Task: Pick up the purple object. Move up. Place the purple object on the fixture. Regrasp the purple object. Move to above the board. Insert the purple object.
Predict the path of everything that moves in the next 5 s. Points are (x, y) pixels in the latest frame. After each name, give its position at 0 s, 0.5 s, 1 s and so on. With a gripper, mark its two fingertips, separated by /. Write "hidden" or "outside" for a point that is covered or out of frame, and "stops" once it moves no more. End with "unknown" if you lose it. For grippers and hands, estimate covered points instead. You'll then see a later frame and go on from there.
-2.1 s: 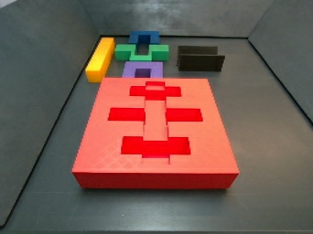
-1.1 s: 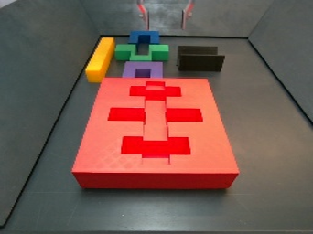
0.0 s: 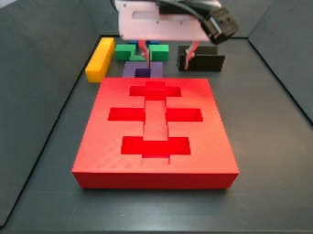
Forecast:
purple U-shaped block: (142, 75) (142, 75) (142, 75) (140, 74) (138, 73) (140, 73) (139, 72) (141, 56) (159, 37) (178, 8) (189, 4)
gripper: (184, 66)/(150, 66) (180, 78)/(146, 77) (172, 84)/(139, 82) (163, 85)/(148, 84) (159, 85)/(145, 84) (160, 85)/(145, 84) (161, 83)/(145, 81) (162, 67)/(146, 66) (185, 41)/(167, 39) (208, 4)/(187, 3) outside

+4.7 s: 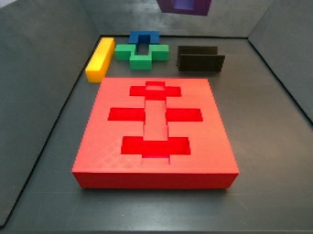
purple U-shaped block: (184, 1) (192, 6) (196, 20) (195, 28) (194, 35) (199, 41) (201, 45) (202, 48) (203, 50) stops
gripper: outside outside (220, 15)/(203, 14) (219, 16)/(203, 16) (216, 31)/(201, 30) (221, 35)/(207, 35) (223, 38)/(209, 39) (225, 41)/(210, 41) (230, 42)/(204, 42) (246, 26)/(212, 26) (252, 15)/(216, 18)

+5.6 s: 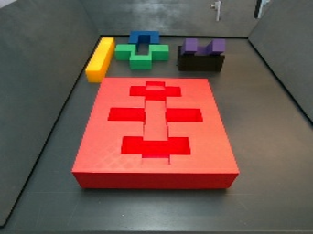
purple U-shaped block: (203, 51) (203, 51) (203, 51) (203, 51) (203, 51) (203, 51) (203, 51) (200, 51) (200, 51) (200, 51) (204, 38)
gripper: (256, 15)/(218, 19) (254, 12)/(218, 12) (259, 15)/(222, 15) (247, 24)/(214, 26) (245, 34)/(211, 35) (240, 39)/(207, 39) (231, 48)/(200, 47) (223, 49)/(205, 48) (220, 49)/(207, 48) stops

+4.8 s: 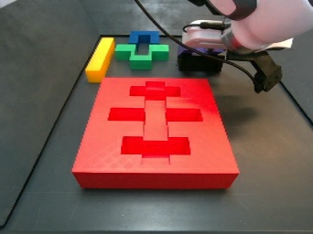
purple U-shaped block: (200, 50) (209, 21) hidden hidden hidden hidden hidden (156, 11) (169, 46) (176, 73) (171, 93)
gripper: (221, 49)/(208, 48) (230, 26)/(215, 25) outside outside outside outside outside outside (232, 29)/(192, 32) (228, 52)/(190, 55) (219, 76)/(187, 77)

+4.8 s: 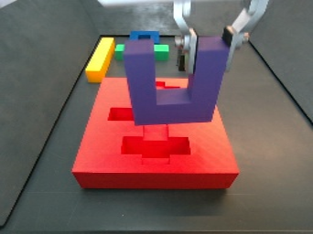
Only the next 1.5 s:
purple U-shaped block: (175, 83) (164, 107) (163, 118) (157, 124)
gripper: (222, 65)/(188, 67) (209, 96)/(177, 97) (207, 104)/(176, 105) (196, 114)/(167, 113)

